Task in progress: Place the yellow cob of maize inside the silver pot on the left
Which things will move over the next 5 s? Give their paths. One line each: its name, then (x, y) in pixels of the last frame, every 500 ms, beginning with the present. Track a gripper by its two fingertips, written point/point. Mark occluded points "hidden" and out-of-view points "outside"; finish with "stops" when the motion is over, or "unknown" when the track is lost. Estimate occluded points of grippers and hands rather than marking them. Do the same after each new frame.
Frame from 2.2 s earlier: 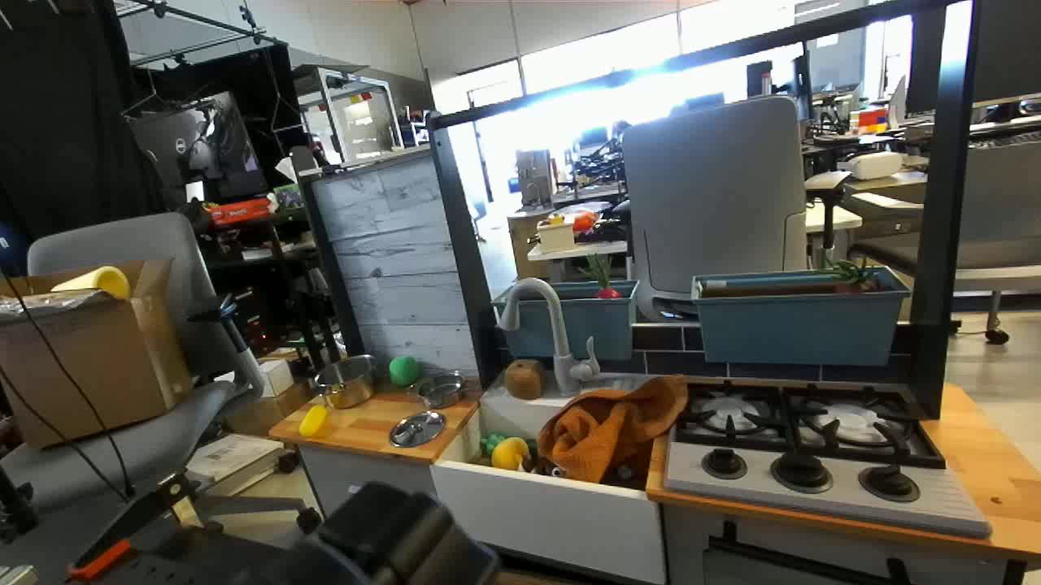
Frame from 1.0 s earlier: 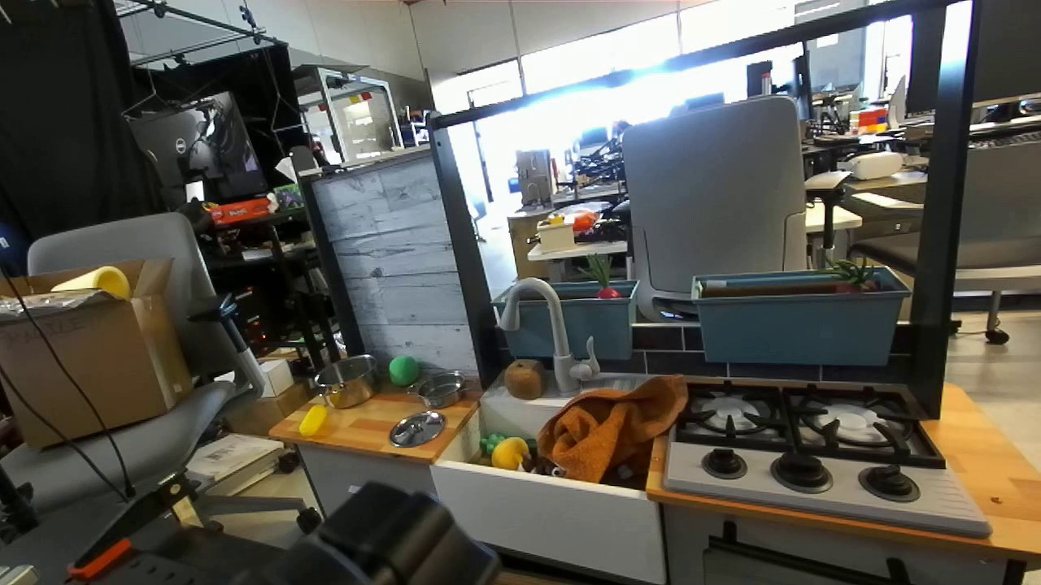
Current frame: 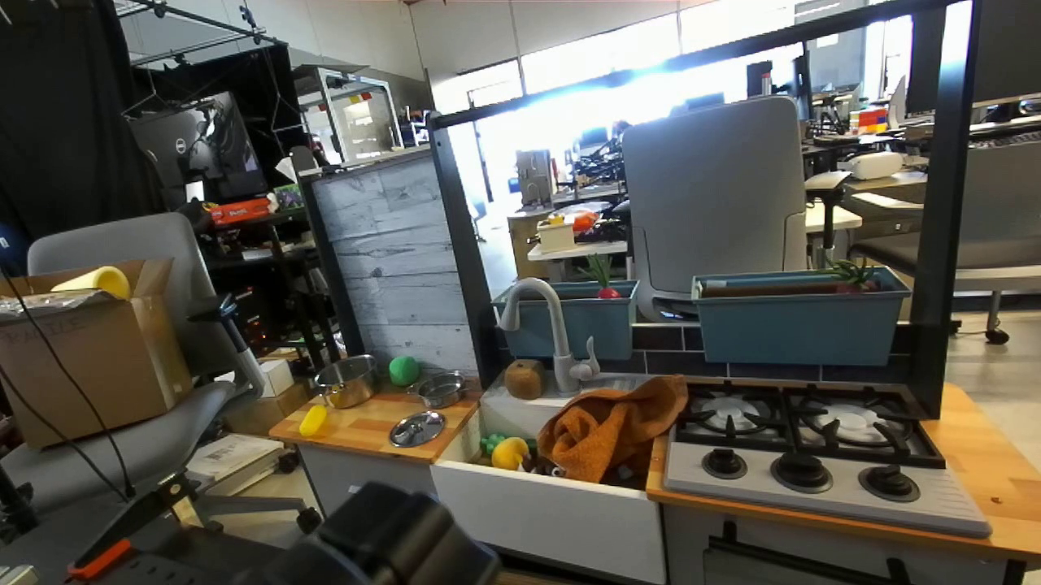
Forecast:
gripper: (77, 7)/(34, 23) (109, 21)/(64, 34) (180, 125)/(131, 132) (229, 194)/(177, 202) (278, 232)/(227, 240) (264, 337)/(207, 342) (294, 343)/(238, 352) (321, 364)/(271, 377) (331, 379)/(285, 394) (351, 386)/(307, 402) (339, 400)/(294, 418)

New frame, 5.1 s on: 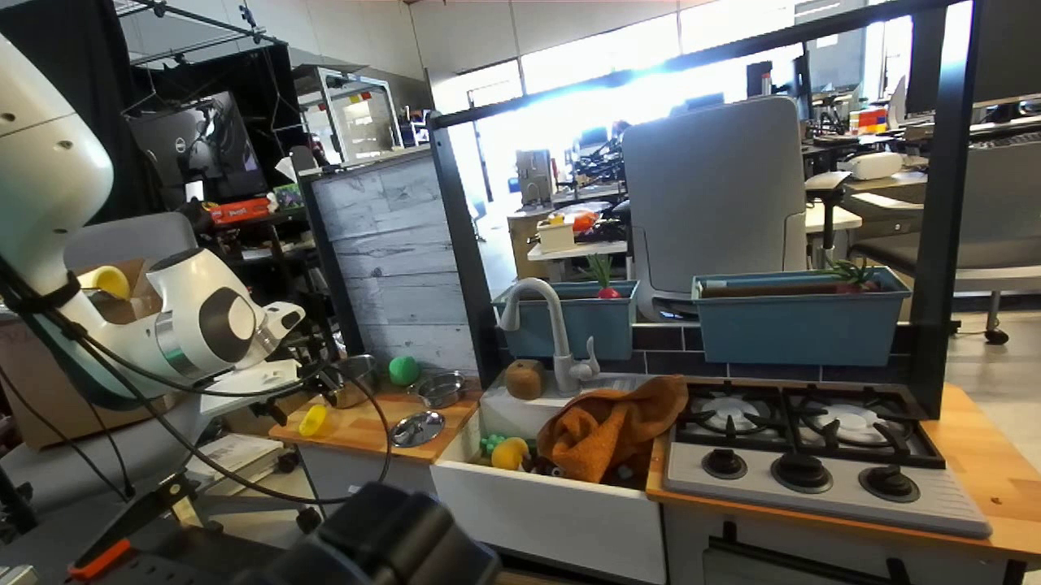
yellow corn cob: (312, 421) (312, 421) (312, 421) (312, 421) (312, 421) (312, 422) (312, 423) (312, 419) (310, 394) (327, 348) (351, 312)
gripper: (333, 402)/(287, 420) (326, 403)/(279, 422) (333, 396)/(289, 414) (334, 398)/(291, 415) (334, 405)/(290, 421) (337, 414)/(294, 428) (326, 418)/(308, 424) (326, 421)/(309, 427) (321, 399)/(304, 405) (342, 343)/(325, 348) (365, 302)/(350, 305)

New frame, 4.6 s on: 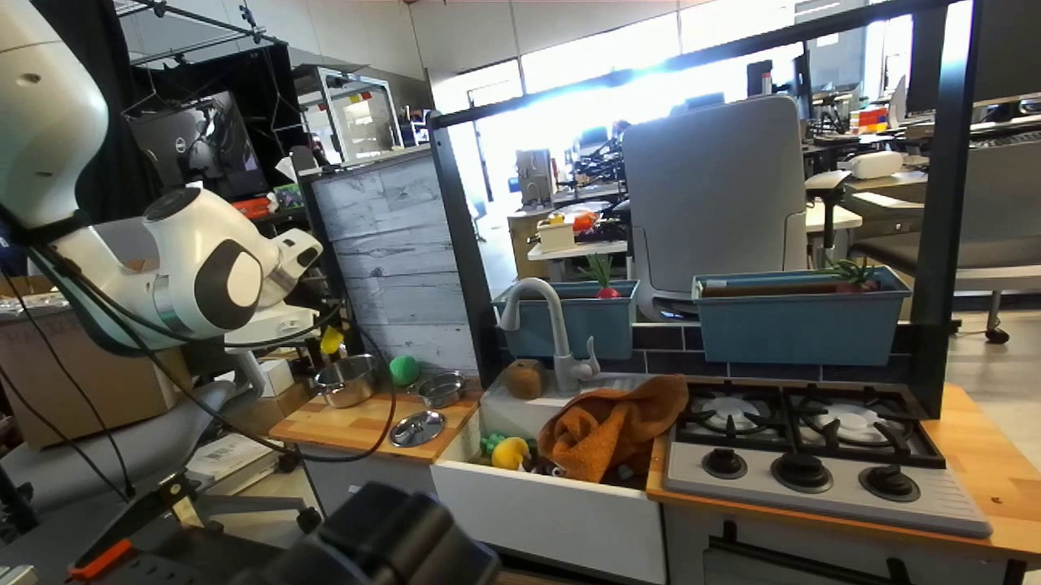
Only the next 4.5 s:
yellow corn cob: (332, 338) (356, 306) (353, 321) (348, 340) (343, 357) (344, 366) (348, 378) stops
gripper: (347, 333)/(331, 338) (370, 301)/(356, 304) (370, 326)/(355, 329) (358, 347)/(343, 352) (357, 355)/(342, 360) (355, 360)/(340, 365) (362, 356)/(334, 366) stops

